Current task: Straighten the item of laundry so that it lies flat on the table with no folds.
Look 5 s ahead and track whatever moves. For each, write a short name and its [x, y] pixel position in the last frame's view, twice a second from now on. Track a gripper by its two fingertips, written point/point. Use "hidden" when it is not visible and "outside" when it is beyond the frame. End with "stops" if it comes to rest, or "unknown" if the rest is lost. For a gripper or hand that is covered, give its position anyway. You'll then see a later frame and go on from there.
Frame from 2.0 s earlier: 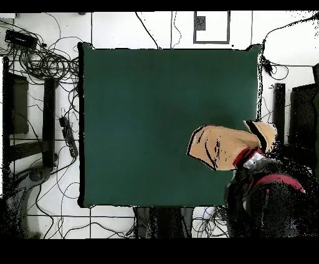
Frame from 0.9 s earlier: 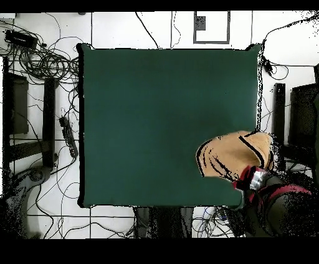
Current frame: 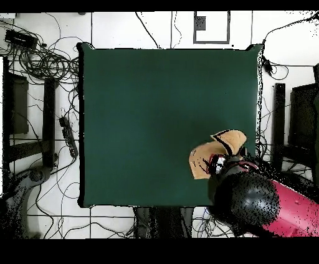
tan towel: [218, 154] [205, 148] [200, 141] [193, 143] [183, 144] [176, 143] [174, 141] stops
gripper: [232, 157]/[232, 157] [210, 154]/[210, 154] [189, 149]/[189, 149] [179, 153]/[179, 153] [158, 151]/[158, 151] [148, 146]/[150, 148] [146, 143]/[155, 148] [152, 131]/[162, 137] [181, 118]/[190, 126] [215, 116]/[224, 125] [212, 108]/[221, 117]

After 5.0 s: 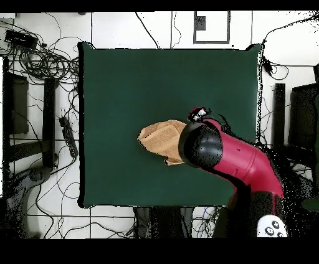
gripper: [212, 108]/[220, 117] [190, 122]/[199, 130] [174, 128]/[183, 135] [156, 135]/[164, 142] [151, 141]/[158, 149] [160, 147]/[165, 155] [161, 151]/[166, 159] [152, 164]/[158, 172] [154, 157]/[160, 166] [166, 148]/[172, 158] [176, 143]/[182, 154]

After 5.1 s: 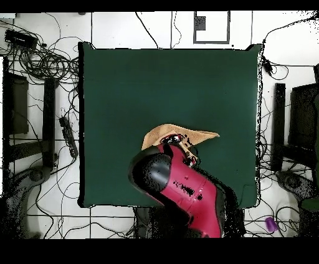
gripper: [186, 139]/[192, 149] [203, 125]/[208, 136] [194, 119]/[198, 129] [187, 119]/[190, 128] [173, 117]/[177, 127] [166, 123]/[170, 133] [172, 123]/[176, 133] [175, 129]/[179, 139] [180, 137]/[183, 147] [184, 140]/[188, 150] [180, 144]/[185, 153]

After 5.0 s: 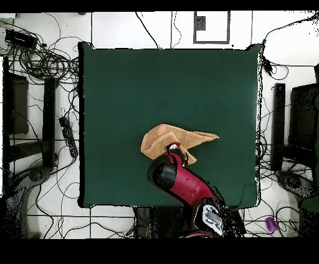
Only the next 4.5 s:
gripper: [180, 144]/[184, 153] [178, 147]/[181, 154] [182, 155]/[182, 155] [190, 156]/[190, 156] [195, 143]/[198, 152] [190, 137]/[194, 147] [186, 137]/[190, 146] [188, 140]/[192, 149] [187, 145]/[190, 154] [186, 147]/[188, 151]

